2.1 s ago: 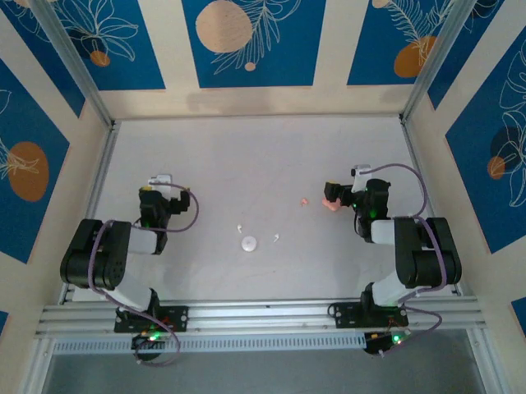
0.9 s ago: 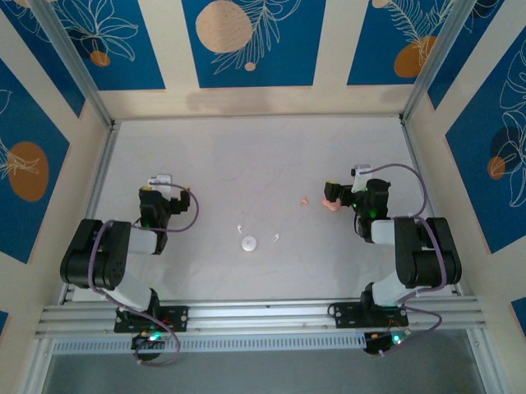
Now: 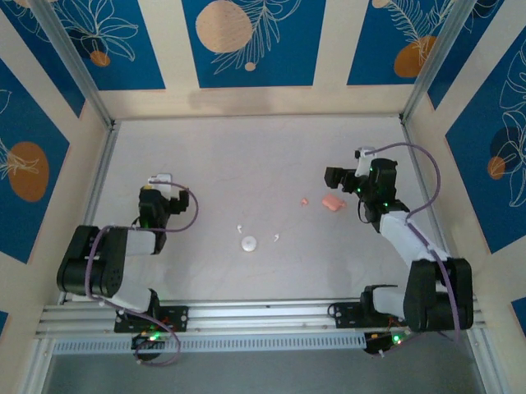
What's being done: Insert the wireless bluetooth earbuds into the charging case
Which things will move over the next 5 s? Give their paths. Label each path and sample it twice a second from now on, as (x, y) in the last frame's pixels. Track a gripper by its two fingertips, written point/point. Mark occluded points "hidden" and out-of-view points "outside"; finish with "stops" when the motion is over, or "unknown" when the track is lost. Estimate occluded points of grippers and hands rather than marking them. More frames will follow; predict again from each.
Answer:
pink charging case: (332, 202) (332, 202) (332, 202) (332, 202) (332, 202) (331, 201) (330, 200) (330, 200) (327, 197) (324, 193) hidden
robot's left gripper: (155, 186)/(182, 187) (166, 160)/(188, 162) (184, 174)/(203, 177) (202, 193)/(219, 197) (204, 194)/(221, 196) (206, 188)/(224, 191) (206, 188)/(225, 190) (207, 187)/(225, 189) (207, 187)/(225, 189) (217, 185)/(233, 189) (238, 190)/(250, 197)
robot's right gripper: (330, 169)/(356, 169) (323, 175)/(350, 180) (311, 188)/(333, 192) (305, 204)/(325, 207) (322, 203)/(342, 212) (320, 197)/(339, 206) (319, 195)/(339, 203) (318, 202)/(338, 204) (321, 203)/(337, 204) (312, 192)/(327, 196) (299, 187)/(312, 193)

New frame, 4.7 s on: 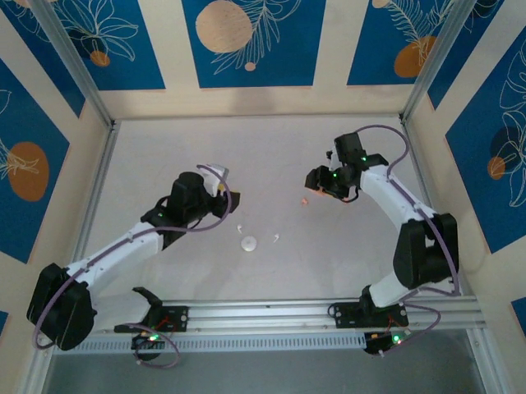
pink charging case: (321, 189) hidden hidden hidden hidden hidden hidden hidden (270, 196) stops
robot's left gripper: (224, 187)/(238, 193) (245, 191)/(256, 200) (253, 194)/(262, 204) (256, 194)/(266, 206) (263, 189)/(273, 201) (266, 185)/(275, 193) (270, 187)/(274, 191) (262, 184)/(264, 187) (269, 194)/(270, 199) stops
robot's right gripper: (309, 186)/(323, 191) (292, 188)/(304, 193) (279, 183)/(289, 188) (276, 176)/(285, 181) (268, 183)/(275, 187) (264, 188)/(271, 192) (264, 187)/(272, 191) (286, 186)/(296, 179) (286, 200)/(286, 183) (279, 209)/(276, 196) (275, 204)/(274, 200)

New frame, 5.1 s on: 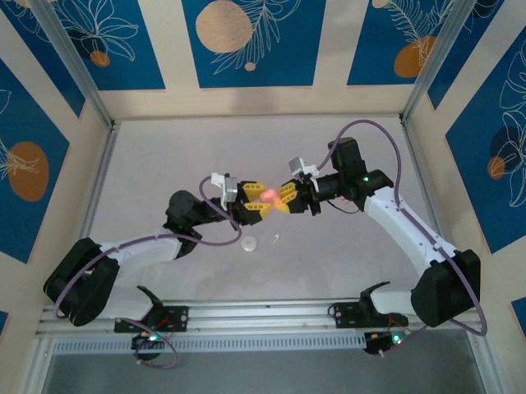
pink charging case: (271, 198) (279, 201) (270, 213) (266, 216) (265, 216) (265, 213) (265, 211) (266, 212) (263, 212) stops
robot's left gripper: (268, 191)/(270, 203) (259, 197)/(264, 215) (259, 209)/(262, 226) (262, 212)/(265, 225) (263, 214)/(265, 223) (264, 214)/(265, 220) (265, 215)/(265, 221) (265, 218)/(266, 223) (261, 215)/(263, 220) stops
robot's right gripper: (276, 204)/(275, 200) (285, 206)/(285, 202) (276, 217)/(275, 212) (272, 220)/(271, 216) (270, 219)/(269, 215) (271, 218)/(269, 204) (276, 205)/(276, 192) (279, 201)/(280, 187) (293, 180)/(299, 172) (307, 186)/(317, 190) (302, 195)/(313, 200)

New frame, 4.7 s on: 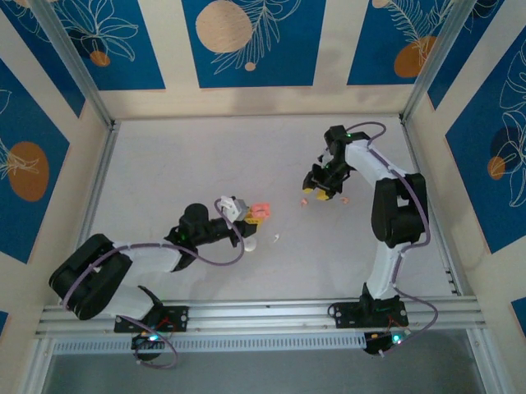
pink charging case: (260, 211) (259, 210) (258, 209) (256, 208) (256, 208) (259, 210) (265, 210) (270, 207) (270, 203) stops
robot's left gripper: (259, 214)/(261, 218) (257, 212)/(260, 217) (256, 211)/(259, 215) (256, 211)/(258, 215) (255, 212)/(258, 216) (257, 215)/(259, 219) (265, 214)/(268, 218) (271, 210)/(273, 214) (272, 205)/(275, 209) stops
robot's right gripper: (306, 192)/(316, 197) (300, 195)/(311, 200) (299, 201)/(310, 204) (300, 201)/(309, 204) (301, 200)/(307, 202) (300, 202)/(306, 204) (296, 198)/(301, 200) (285, 191)/(290, 192) (274, 197)/(280, 197) (270, 196)/(275, 197) (268, 197)/(274, 197)

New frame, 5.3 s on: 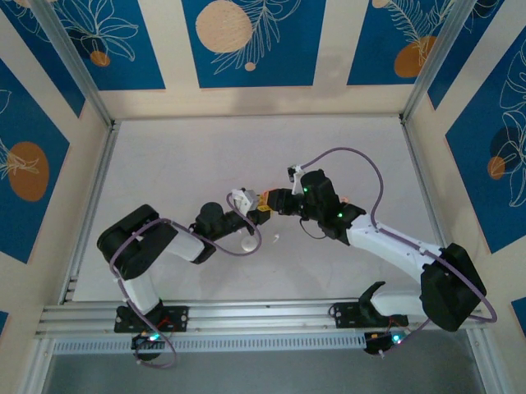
pink earbud: (345, 200) (345, 200) (345, 200) hidden hidden (345, 200) (343, 202) (341, 205) (337, 218) stops
robot's left gripper: (272, 200)/(275, 204) (272, 201)/(275, 205) (272, 201)/(275, 205) (266, 203)/(269, 207) (264, 204)/(267, 207) stops
robot's right gripper: (267, 197)/(273, 197) (266, 198)/(274, 198) (268, 198)/(278, 198) (289, 180)/(300, 181) (334, 186)/(345, 190) (340, 192)/(352, 197) (337, 191)/(348, 196) (330, 197)/(340, 201) (317, 210)/(328, 213) (333, 212)/(345, 217) (331, 212)/(345, 217)

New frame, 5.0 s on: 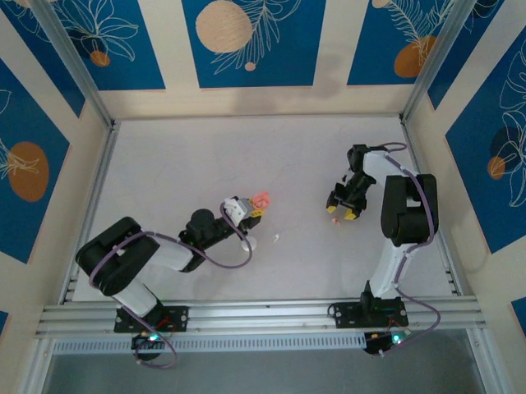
robot's left gripper: (261, 204)/(264, 208) (260, 205)/(262, 209) (259, 206)/(262, 210) (259, 206)/(262, 210) (259, 207)/(262, 211) (259, 207)/(262, 211) (259, 207)/(262, 211) (261, 208)/(264, 212) (269, 210)/(272, 214) stops
robot's right gripper: (331, 212)/(345, 217) (325, 216)/(338, 221) (327, 212)/(340, 216) (329, 214)/(341, 216) (329, 218)/(341, 219) (329, 219)/(340, 219) (331, 221)/(339, 222) (329, 215)/(335, 216) (298, 204)/(303, 206) (285, 197)/(290, 198) (279, 196)/(284, 197)

